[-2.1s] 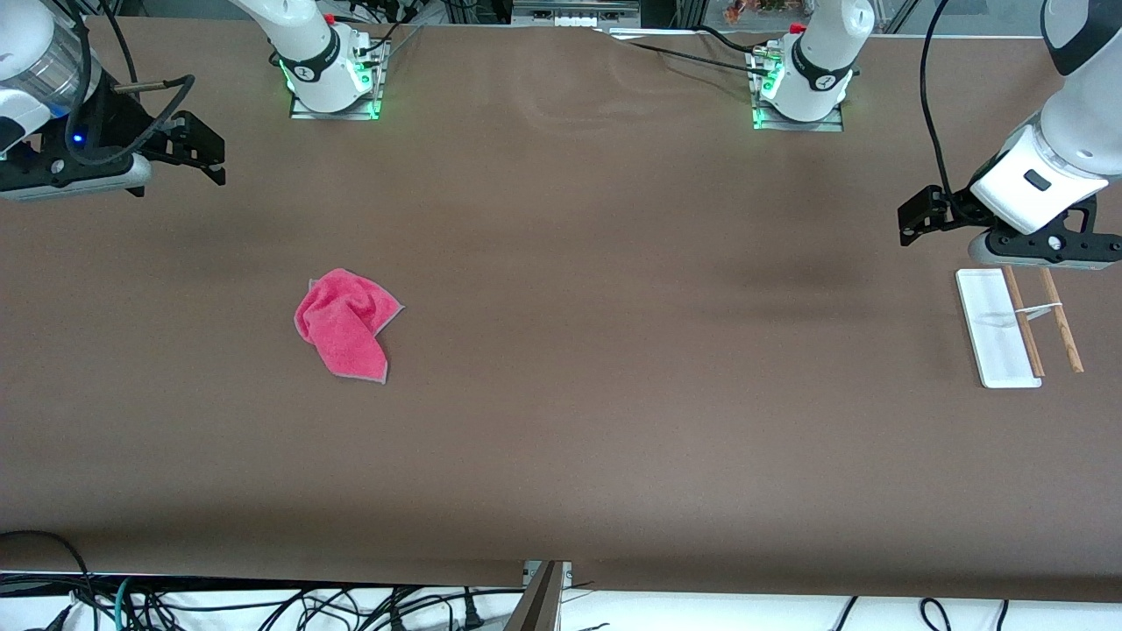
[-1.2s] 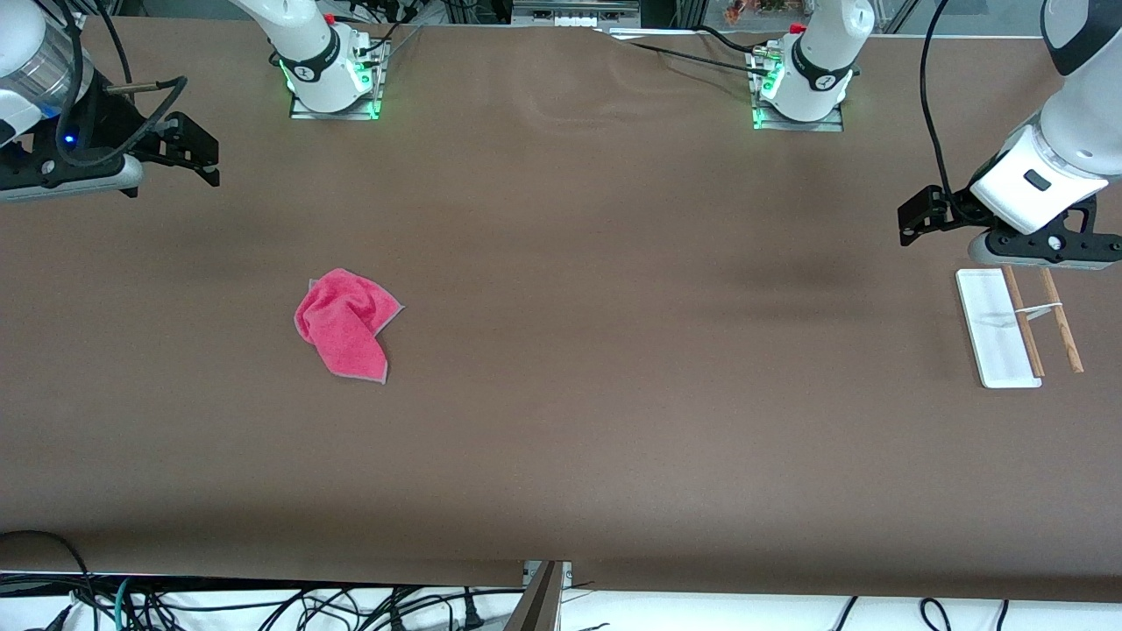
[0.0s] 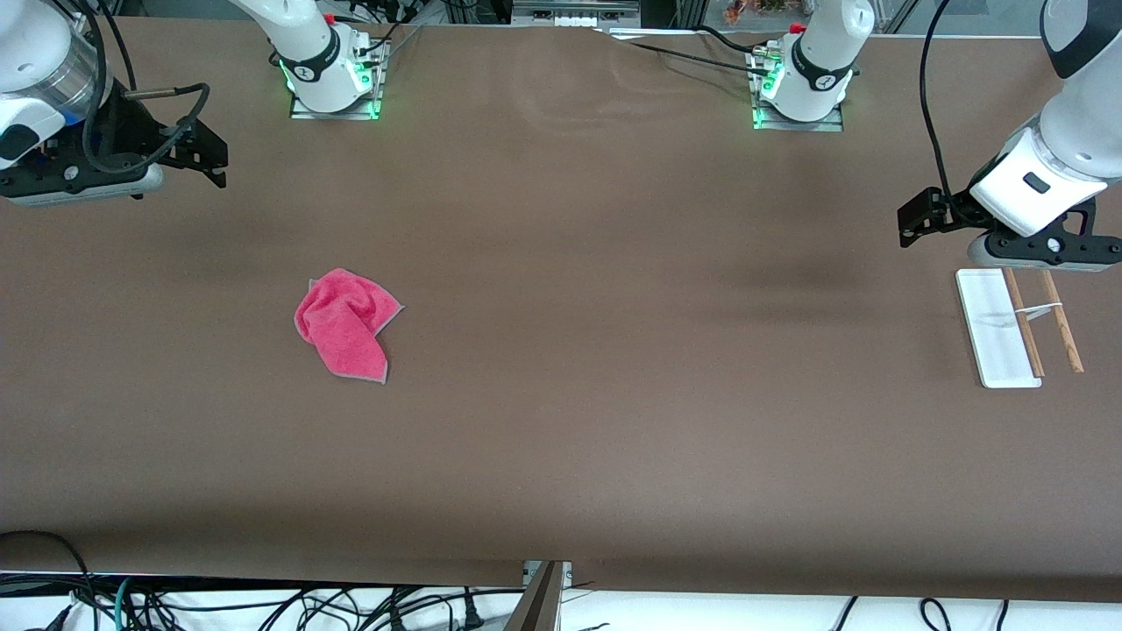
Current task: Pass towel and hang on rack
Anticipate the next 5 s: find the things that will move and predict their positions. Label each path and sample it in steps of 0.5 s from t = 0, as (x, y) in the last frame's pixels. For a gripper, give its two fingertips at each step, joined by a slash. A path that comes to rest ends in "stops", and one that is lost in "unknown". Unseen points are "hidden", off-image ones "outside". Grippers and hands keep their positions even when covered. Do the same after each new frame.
pink and grey towel: (347, 323) (347, 323) (347, 323) (347, 323) (347, 323) (347, 323) (348, 328) (348, 333) (364, 324) (403, 288) (426, 234)
robot's left gripper: (904, 240)/(974, 245) (904, 240)/(974, 245) (904, 240)/(974, 245) (904, 240)/(974, 245) (905, 241)/(975, 245) (905, 241)/(975, 245) (905, 241)/(975, 245) (905, 241)/(975, 245) (905, 241)/(975, 245) (905, 242)/(974, 246) (837, 251)/(896, 260)
robot's right gripper: (145, 193)/(220, 182) (150, 194)/(225, 184) (271, 252)/(330, 245) (369, 264)/(417, 265) (386, 284)/(427, 287) (374, 297)/(411, 299) (378, 300)/(408, 302) (390, 303)/(397, 304) (386, 298)/(387, 298) (366, 250)/(367, 250) (430, 168)/(432, 168)

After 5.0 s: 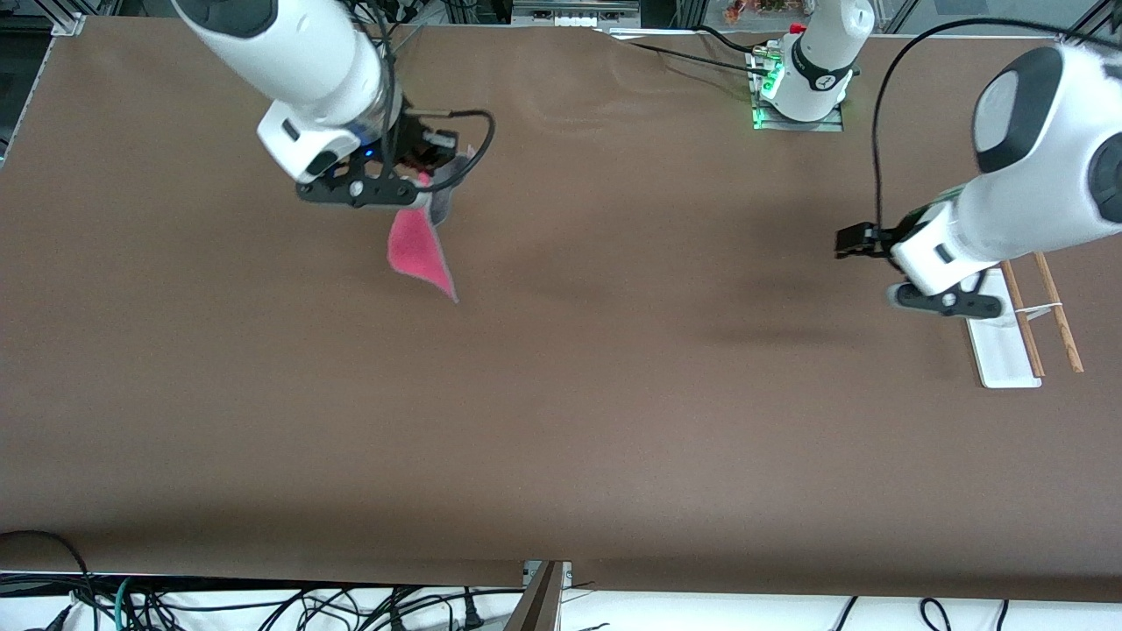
pink and grey towel: (423, 235) (533, 208) (587, 216) (605, 219) (603, 220) (602, 220) (609, 236) (670, 288) (791, 309) (957, 320) (1031, 326)
robot's left gripper: (841, 250)/(899, 259) (717, 246)/(759, 273) (664, 226)/(687, 275) (654, 214)/(659, 269) (627, 210)/(626, 259) (625, 227)/(623, 241) (629, 237)/(629, 239) (675, 248)/(675, 249) (816, 276)/(816, 277) (1000, 284)/(1000, 285) (1100, 297)/(1101, 298)
robot's right gripper: (427, 170)/(428, 170) (527, 150)/(528, 150) (599, 163)/(600, 163) (612, 167)/(613, 167) (612, 167)/(613, 167) (612, 167)/(613, 167) (593, 171)/(615, 181) (523, 190)/(572, 217) (357, 209)/(420, 208) (155, 209)/(226, 197) (134, 198)/(208, 188)

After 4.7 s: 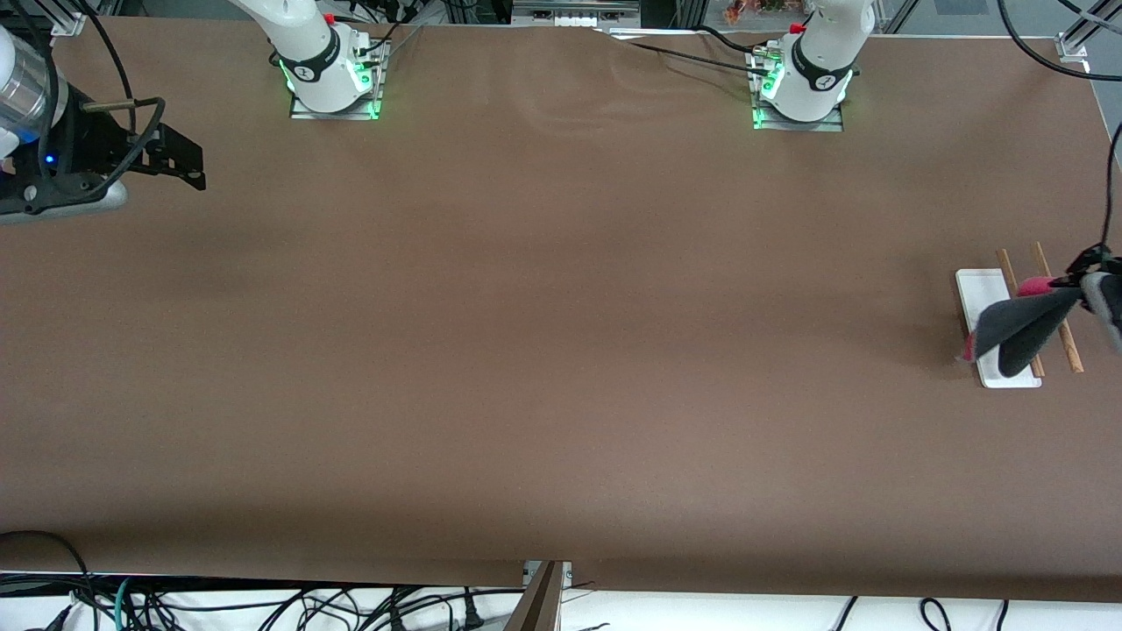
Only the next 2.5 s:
robot's left gripper: (1053, 285)/(1054, 286) (1108, 305)/(1109, 306) (1092, 314)/(1094, 317) (1093, 308)/(1117, 335) outside (1045, 286)/(1098, 327)

